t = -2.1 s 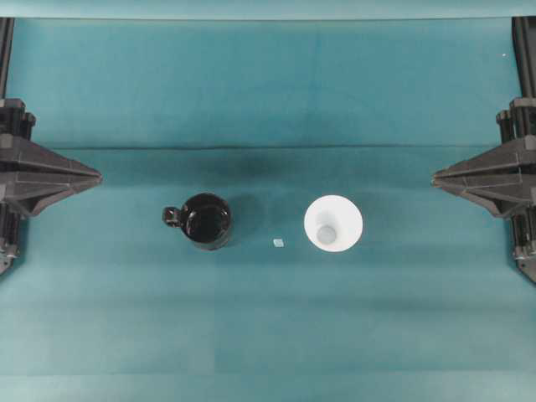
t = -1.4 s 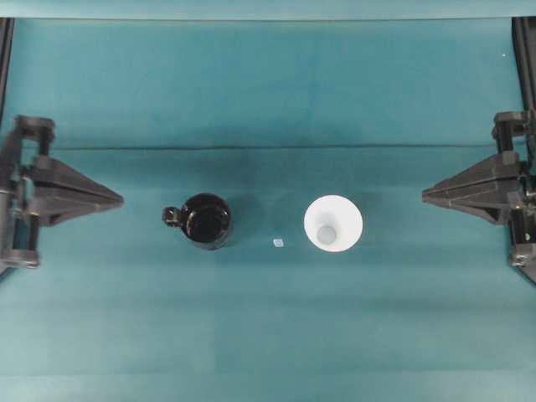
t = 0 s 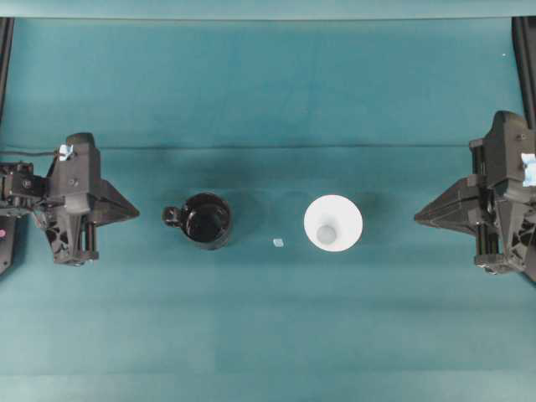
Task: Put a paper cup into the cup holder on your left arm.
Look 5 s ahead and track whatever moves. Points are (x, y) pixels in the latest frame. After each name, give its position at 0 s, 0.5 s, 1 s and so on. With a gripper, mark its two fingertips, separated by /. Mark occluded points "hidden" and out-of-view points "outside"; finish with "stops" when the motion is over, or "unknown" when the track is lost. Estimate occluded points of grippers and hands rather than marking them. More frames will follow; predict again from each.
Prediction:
black cup holder with handle: (203, 221) (203, 221) (203, 221) (203, 221) (203, 221) (203, 226) (203, 227) (228, 227) (260, 221) (267, 220) (274, 220)
robot's left gripper: (138, 211)/(138, 213) (138, 194)/(140, 224) (159, 185)/(162, 231) (172, 186)/(176, 231) (173, 189)/(176, 228) (174, 214)/(174, 230) (174, 214)/(174, 231) (204, 207)/(204, 223) (235, 202)/(235, 219) (245, 191)/(246, 207) (254, 194)/(255, 211)

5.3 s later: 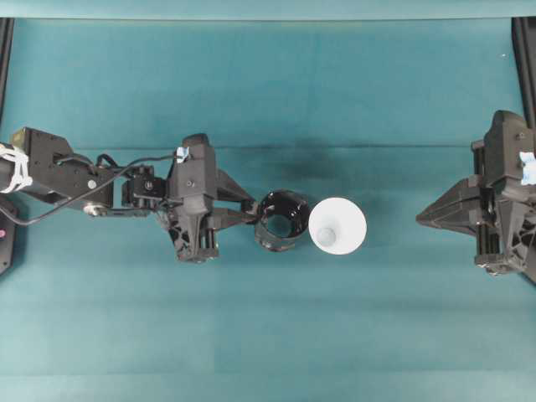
robot's left gripper: (254, 201)/(255, 217) (253, 206)/(254, 222) (248, 206)/(249, 222) (250, 204)/(250, 220) (248, 204)/(248, 220) (246, 204)/(247, 221) (245, 189)/(246, 235) (241, 188)/(242, 236) (212, 180)/(212, 231) (205, 178)/(205, 229) (204, 177)/(205, 229)
robot's right gripper: (422, 219)/(422, 219) (422, 219)/(422, 219) (423, 219)/(423, 219) (422, 219)/(422, 219) (422, 219)/(422, 219) (422, 219)/(422, 219) (422, 220)/(422, 220) (423, 220)/(423, 220) (420, 218)/(421, 209) (354, 231)/(363, 179) (338, 218)/(349, 169)

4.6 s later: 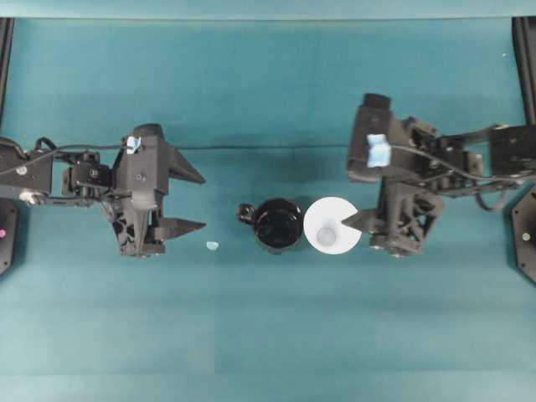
white paper cup: (332, 225) (332, 225) (332, 225) (332, 225) (332, 225) (331, 226) (341, 220) (320, 205) (298, 203) (283, 210) (277, 225)
robot's right gripper: (346, 227)/(355, 176) (339, 219)/(350, 170) (332, 226)/(343, 179) (328, 224)/(339, 182) (333, 206)/(336, 192) (335, 205)/(335, 202) (353, 201)/(354, 198) (329, 175)/(330, 172) (311, 172)/(312, 168) (292, 182)/(293, 179) (282, 200)/(283, 197)

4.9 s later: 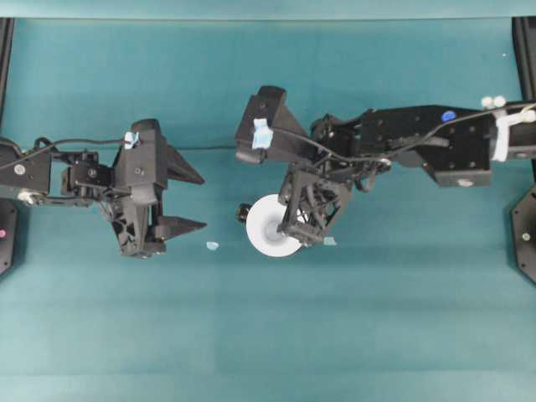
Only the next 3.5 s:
robot's right gripper: (283, 200)/(284, 197) (286, 197)/(287, 194) (284, 196)/(285, 193) (287, 202)/(290, 193) (276, 214)/(291, 180) (275, 212)/(290, 178) (293, 207)/(307, 171) (316, 200)/(328, 161)

